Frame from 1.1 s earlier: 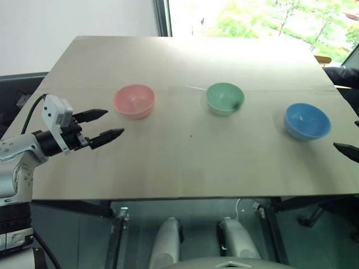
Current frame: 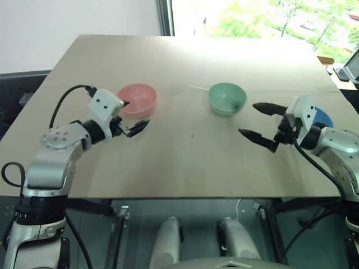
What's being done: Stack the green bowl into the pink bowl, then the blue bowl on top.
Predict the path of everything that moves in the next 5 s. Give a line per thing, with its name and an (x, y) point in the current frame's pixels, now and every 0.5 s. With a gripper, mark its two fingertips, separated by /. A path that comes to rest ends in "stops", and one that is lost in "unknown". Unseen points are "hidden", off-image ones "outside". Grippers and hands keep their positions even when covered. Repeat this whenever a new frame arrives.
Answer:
pink bowl: (136, 101) (139, 100) (143, 98) (178, 107) (195, 125) (192, 126) stops
green bowl: (227, 99) (227, 99) (227, 99) (227, 99) (227, 99) (227, 99) (227, 99) (223, 96) (191, 100) (192, 123) (192, 123)
left gripper: (130, 103)/(150, 120) (139, 107)/(153, 118) (153, 110)/(159, 116) (186, 118)/(189, 125) (204, 125)/(206, 147) (164, 98)/(178, 122) (148, 112)/(164, 134) (144, 120)/(160, 142) (139, 131)/(154, 151) (154, 125)/(165, 152) (182, 118)/(186, 150)
right gripper: (252, 105)/(238, 129) (245, 103)/(231, 130) (240, 99)/(225, 128) (249, 99)/(233, 127) (253, 104)/(236, 129) (245, 94)/(234, 119) (227, 106)/(224, 120) (219, 112)/(218, 117) (199, 110)/(197, 118) (233, 97)/(227, 117) (296, 116)/(280, 126)

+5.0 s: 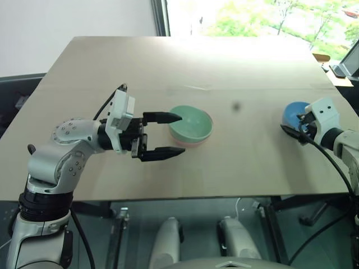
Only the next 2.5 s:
blue bowl: (307, 122) (283, 110) (253, 96) (222, 105) (205, 114) (195, 119)
left gripper: (182, 118)/(186, 150) (166, 118)/(172, 146) (145, 119)/(156, 143) (137, 122)/(148, 146) (134, 123)/(146, 147) (131, 124)/(145, 146)
right gripper: (296, 116)/(280, 126) (273, 111)/(262, 119) (244, 105)/(239, 110) (223, 107)/(219, 117) (218, 102)/(213, 119) (235, 105)/(228, 124)

